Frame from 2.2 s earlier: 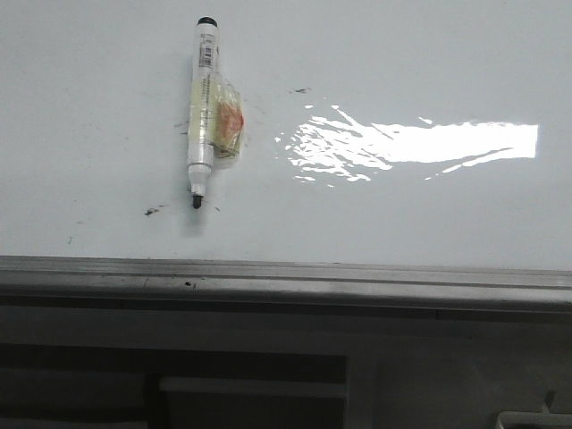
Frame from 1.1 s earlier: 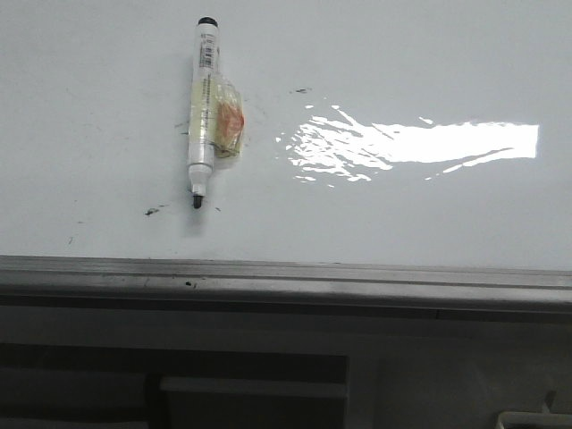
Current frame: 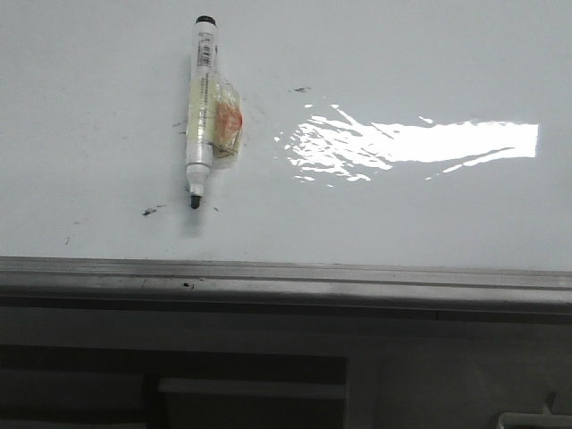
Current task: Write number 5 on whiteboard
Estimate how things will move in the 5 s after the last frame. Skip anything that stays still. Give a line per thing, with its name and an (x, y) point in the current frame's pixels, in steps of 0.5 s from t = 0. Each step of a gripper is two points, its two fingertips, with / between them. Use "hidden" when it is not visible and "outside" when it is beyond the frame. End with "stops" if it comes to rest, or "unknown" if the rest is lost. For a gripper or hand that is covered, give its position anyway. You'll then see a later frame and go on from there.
white marker with taped red magnet: (209, 114) (209, 114) (209, 115) (208, 119) (208, 122) (258, 129) (342, 139) (353, 157) (342, 167) (317, 34) (345, 23)
left gripper: outside outside (55, 80)/(15, 117) (122, 121)/(89, 143) (190, 162)/(162, 170) (247, 194)/(226, 175) (298, 218)/(283, 167) (304, 242)/(290, 182) (302, 250)/(285, 184) outside outside
right gripper: outside outside outside outside outside outside (333, 58)/(366, 27) (293, 157)/(326, 133) (294, 165)/(323, 156) outside outside

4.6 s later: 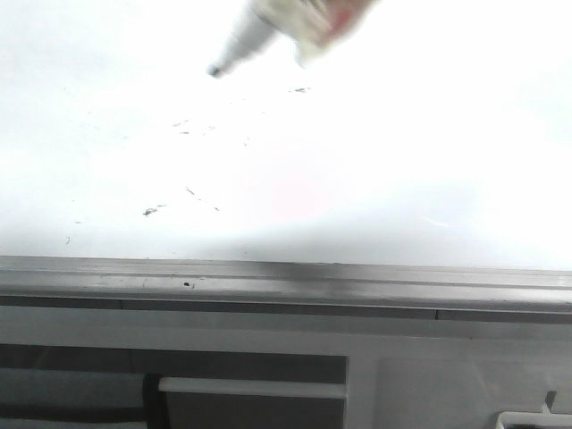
white marker with taped red magnet: (311, 0) (354, 29) (389, 36) (405, 40) (404, 83) (393, 116) (382, 148) (389, 103) (399, 42) (400, 58) (417, 60)
right gripper: outside outside (359, 27)/(381, 33) (375, 33)/(396, 38) (372, 80)/(394, 80) (361, 115)/(384, 112) (350, 150)/(374, 144) (356, 100)/(381, 96) (367, 34)/(391, 36) (369, 51)/(393, 54) (386, 52)/(410, 54)

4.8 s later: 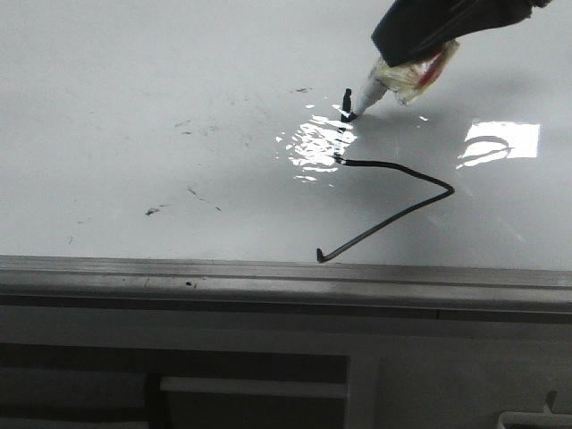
white marker with taped red magnet: (411, 59) (426, 61) (440, 63) (494, 61) (504, 40) (389, 94) (293, 60) (260, 19) (225, 11) (203, 39) (213, 106)
left gripper: outside outside outside outside outside (142, 145)/(138, 71) (275, 204)/(234, 95) (281, 152)/(233, 80) (277, 102)/(232, 68) (253, 93)/(218, 99) (246, 178)/(215, 184)
right gripper: (381, 51)/(404, 54) (395, 53)/(418, 55) (410, 54)/(433, 56) (463, 52)/(487, 54) (468, 33)/(495, 32) (332, 89)/(371, 76) (233, 51)/(278, 40) (228, 23)/(271, 5) (255, 54)/(295, 13) outside outside

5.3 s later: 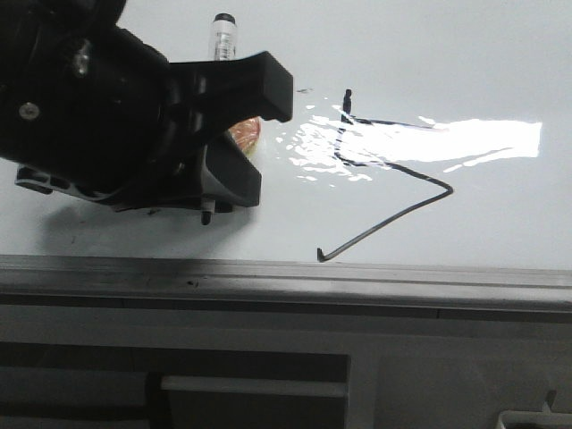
white marker with taped red magnet: (223, 122) (233, 143) (236, 156) stops
left gripper: (257, 189)/(228, 197) (272, 185)/(237, 195) (285, 165)/(217, 186) outside outside outside outside outside outside outside outside

